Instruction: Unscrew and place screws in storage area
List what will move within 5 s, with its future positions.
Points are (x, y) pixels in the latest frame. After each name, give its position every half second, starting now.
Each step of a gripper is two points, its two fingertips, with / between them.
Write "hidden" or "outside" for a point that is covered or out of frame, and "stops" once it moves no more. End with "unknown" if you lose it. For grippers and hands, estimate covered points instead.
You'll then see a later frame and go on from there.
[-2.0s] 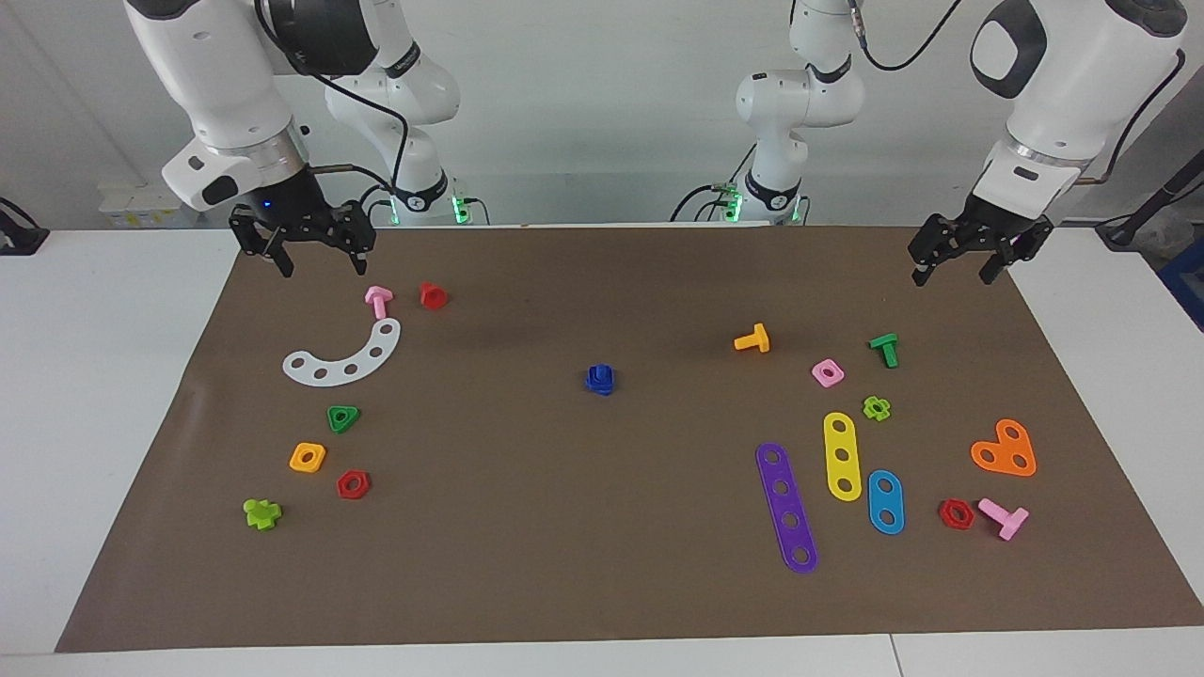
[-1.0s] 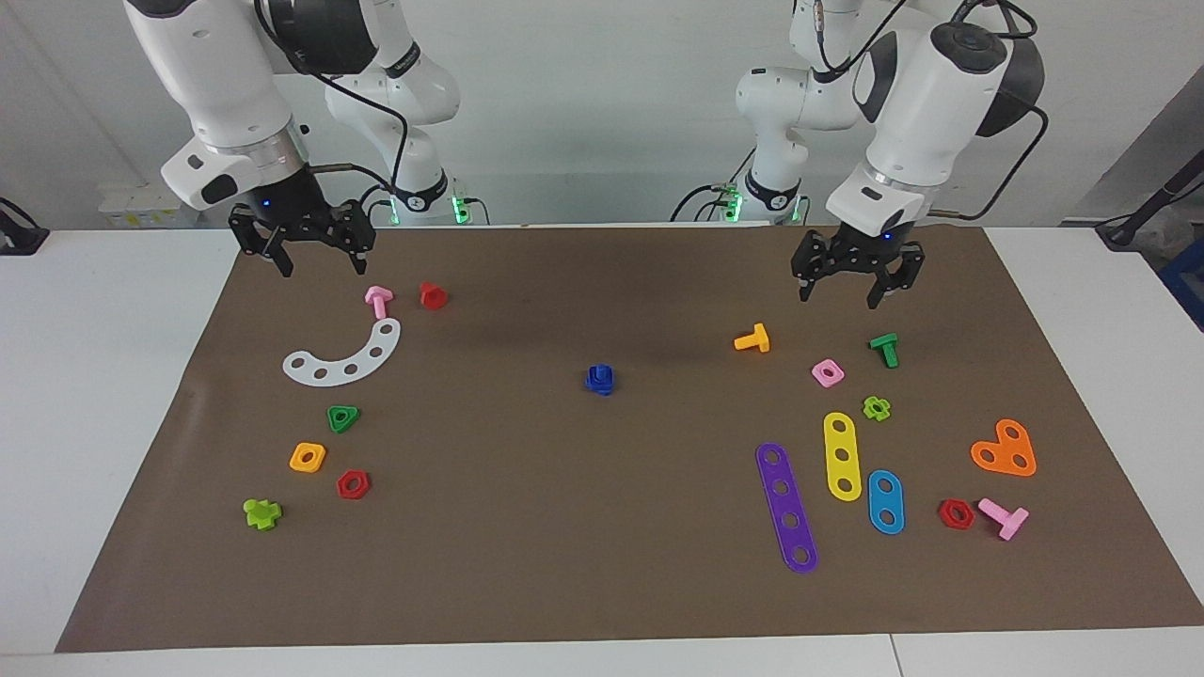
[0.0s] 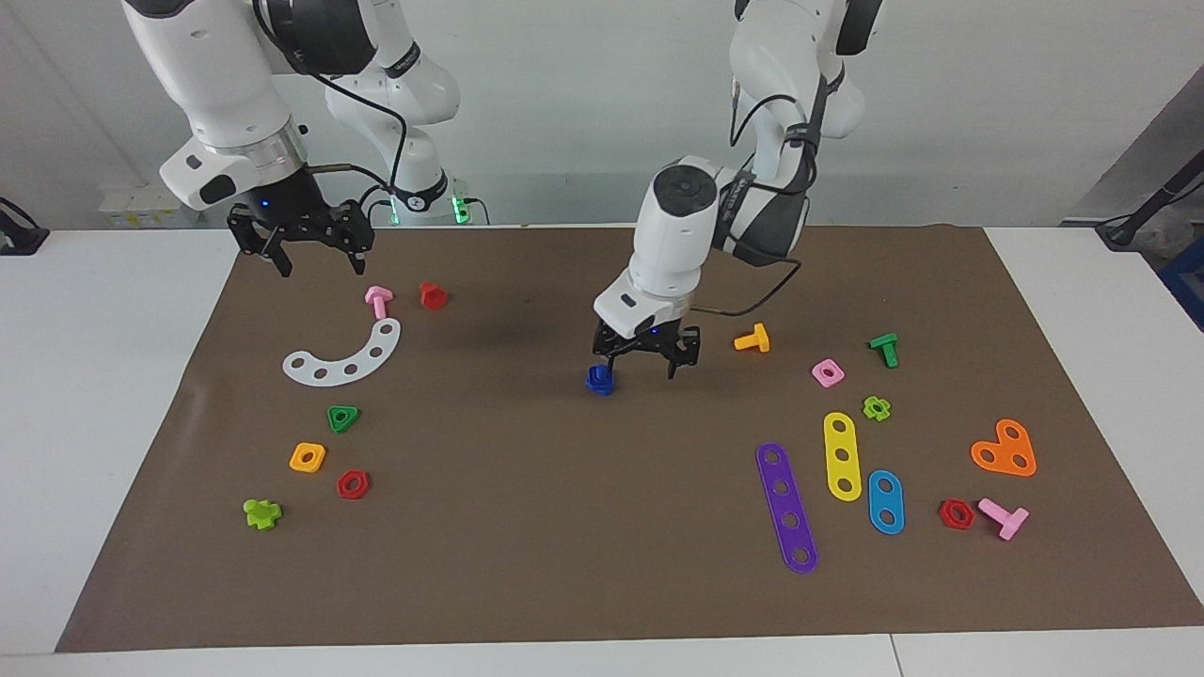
blue square nut: (600, 376) (600, 376) (600, 376) (600, 376) (604, 371) (633, 368) (724, 399) (777, 406) stops
robot's left gripper: (613, 368)/(669, 374) (582, 379)/(630, 386) (579, 375)/(621, 382) (583, 377)/(617, 383) (590, 374)/(614, 379) (613, 369)/(639, 372) (716, 399)/(742, 398) (768, 404)/(792, 406) (784, 399)/(834, 403) (876, 323)/(929, 321) (915, 272)/(976, 270)
robot's right gripper: (289, 271)/(357, 269) (289, 271)/(357, 269) (289, 271)/(357, 269) (289, 271)/(357, 269) (288, 271)/(357, 269) (289, 271)/(357, 269) (289, 271)/(357, 269) (332, 274)/(398, 273) (456, 330)/(516, 328) (556, 361)/(609, 360) (589, 373)/(632, 371)

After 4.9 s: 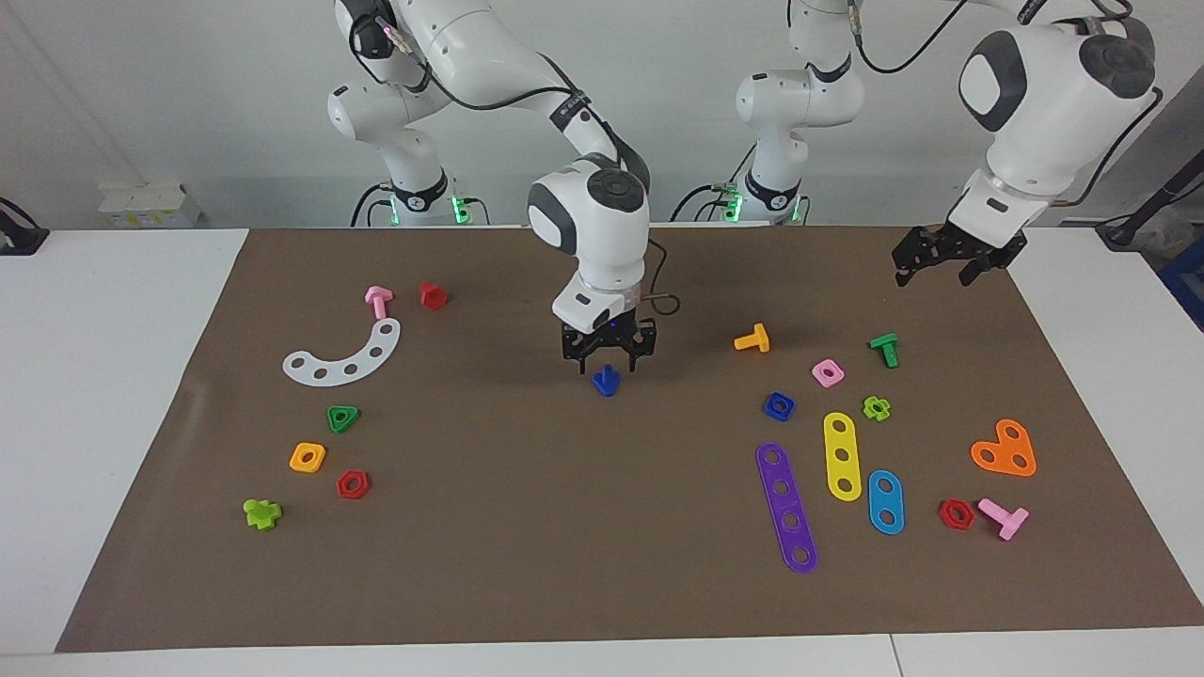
blue screw: (606, 382) (603, 382) (591, 382) (510, 383) (440, 389) (410, 402) (402, 411) stops
robot's left gripper: (907, 279)/(966, 278) (924, 269)/(986, 266) (937, 279)/(1001, 276) (952, 254)/(1021, 252) (937, 255)/(1003, 253) (928, 250)/(992, 248) (928, 250)/(992, 248) (926, 250)/(990, 248) (924, 253)/(988, 251) (880, 320)/(938, 320) (898, 305)/(960, 305)
robot's right gripper: (583, 371)/(629, 369) (591, 377)/(624, 375) (588, 378)/(599, 377) (503, 372)/(515, 371) (422, 387)/(433, 385) (396, 397)/(407, 395) (390, 408)/(402, 407) (382, 410)/(398, 408) (353, 393)/(410, 389) (317, 343)/(382, 347) (280, 285)/(350, 291)

